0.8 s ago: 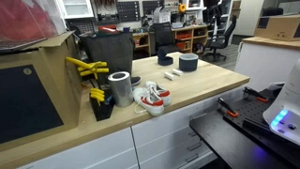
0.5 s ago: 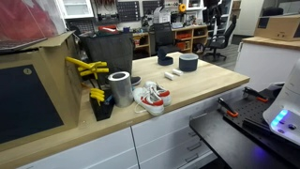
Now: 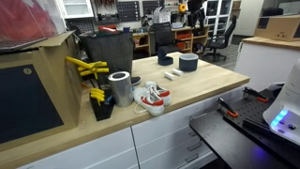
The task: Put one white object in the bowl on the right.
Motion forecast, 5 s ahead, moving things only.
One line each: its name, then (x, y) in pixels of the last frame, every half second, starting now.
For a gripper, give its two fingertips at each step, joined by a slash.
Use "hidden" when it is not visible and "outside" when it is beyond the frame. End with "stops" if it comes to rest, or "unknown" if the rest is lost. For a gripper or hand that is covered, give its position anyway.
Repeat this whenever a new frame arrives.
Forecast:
white cylinder: (169, 76) (169, 76) (169, 76) (169, 76) (169, 76) (169, 76) (166, 71) (164, 67) (166, 54) (171, 44) (176, 42)
gripper: (202, 28)/(195, 33) (175, 45)/(170, 50) (167, 57)/(162, 62) (167, 62)/(162, 66) (171, 69)/(166, 73) (174, 74)/(170, 78) (173, 76)/(172, 77) (169, 70)/(167, 71) (169, 55)/(168, 56) (175, 43)/(173, 44) (180, 41)/(178, 42)

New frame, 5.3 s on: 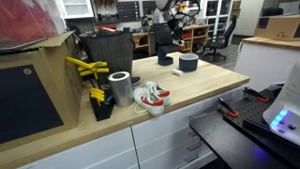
white cylinder: (178, 42) (179, 43) (185, 44) (192, 45) (190, 48) (188, 51) (186, 54) hidden hidden hidden hidden
gripper: (182, 42)/(180, 44) (183, 43)/(181, 44) (189, 44)/(188, 45) (196, 44)/(194, 46) (192, 48)/(190, 49) (190, 49)/(188, 51) (190, 48)/(186, 51) (187, 44)/(179, 49) (175, 41)/(168, 46) (172, 32)/(165, 37) (172, 31)/(166, 35)

